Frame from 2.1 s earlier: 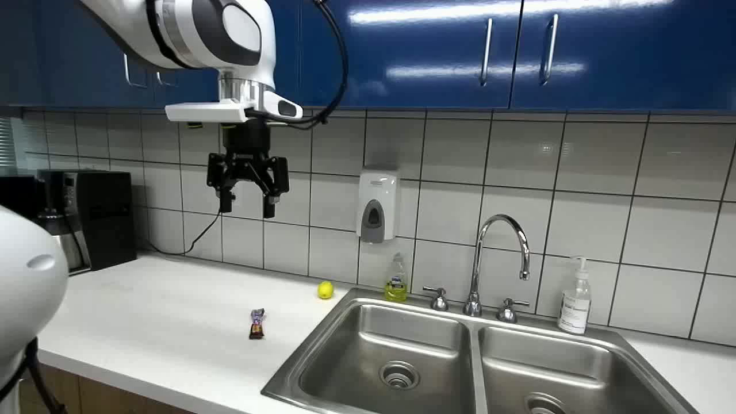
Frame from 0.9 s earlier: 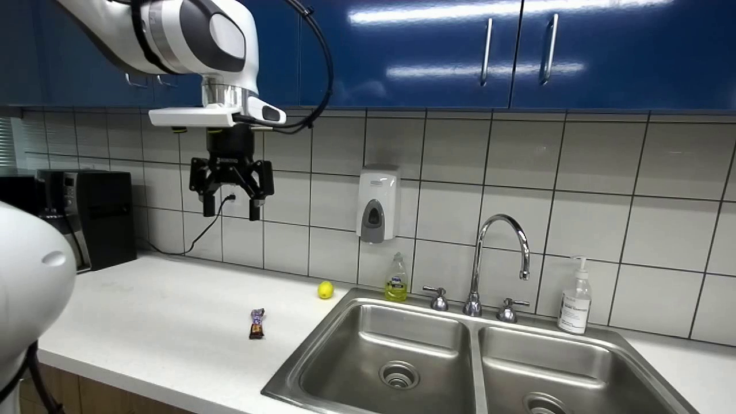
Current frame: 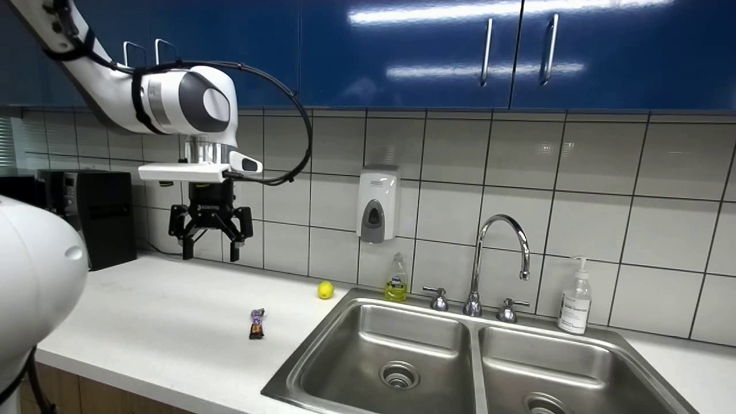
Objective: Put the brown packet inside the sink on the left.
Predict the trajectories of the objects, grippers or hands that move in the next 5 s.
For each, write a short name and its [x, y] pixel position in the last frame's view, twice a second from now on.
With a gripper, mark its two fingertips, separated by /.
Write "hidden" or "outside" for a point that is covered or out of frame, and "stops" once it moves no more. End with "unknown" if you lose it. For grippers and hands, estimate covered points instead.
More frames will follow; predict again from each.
gripper: [234, 260]/[190, 259] [241, 292]/[200, 290] [251, 301]/[213, 299] [258, 305]/[224, 302] [262, 309]/[228, 307] [260, 311]/[226, 309] [261, 312]/[226, 310] [264, 314]/[229, 314] [265, 315]/[230, 315] [269, 315]/[235, 316] [275, 316]/[242, 318]

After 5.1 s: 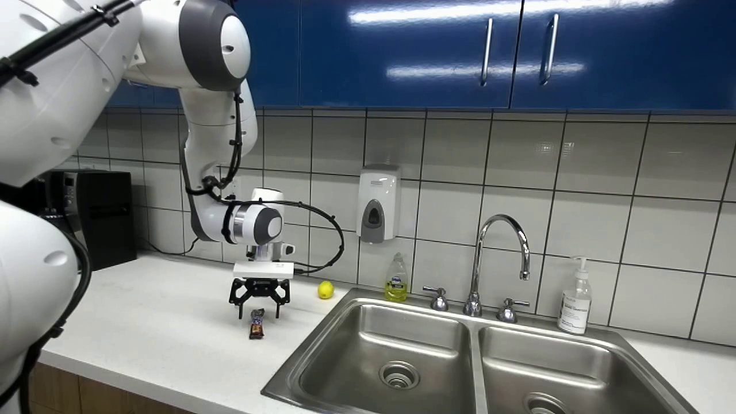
brown candy bar packet: [256, 323] [256, 323] [258, 323] [263, 321] [266, 311] [272, 296] [302, 300] [336, 314] [370, 330] [375, 353] [373, 377]
gripper: [276, 317]/[242, 318] [276, 320]/[243, 322] [271, 324]/[251, 325] [266, 326]/[260, 327] [270, 316]/[264, 316] [275, 297]/[269, 297] [305, 301]/[299, 301] [350, 316]/[344, 315] [380, 332]/[374, 330] [384, 356]/[378, 354] [381, 382]/[375, 380]

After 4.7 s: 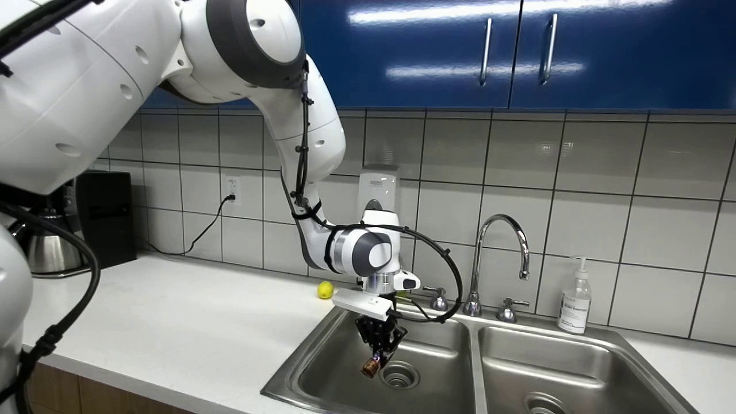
brown candy bar packet: [375, 361] [373, 385] [372, 394] [372, 402] [375, 404] stops
gripper: [383, 365]/[377, 363] [380, 388]/[374, 386] [377, 402]/[371, 400] [377, 407]/[371, 405] [379, 410]/[369, 406] [390, 404]/[363, 394] [394, 383]/[364, 372] [396, 358]/[367, 349] [387, 339]/[357, 330] [357, 323]/[326, 314] [325, 319]/[291, 310]

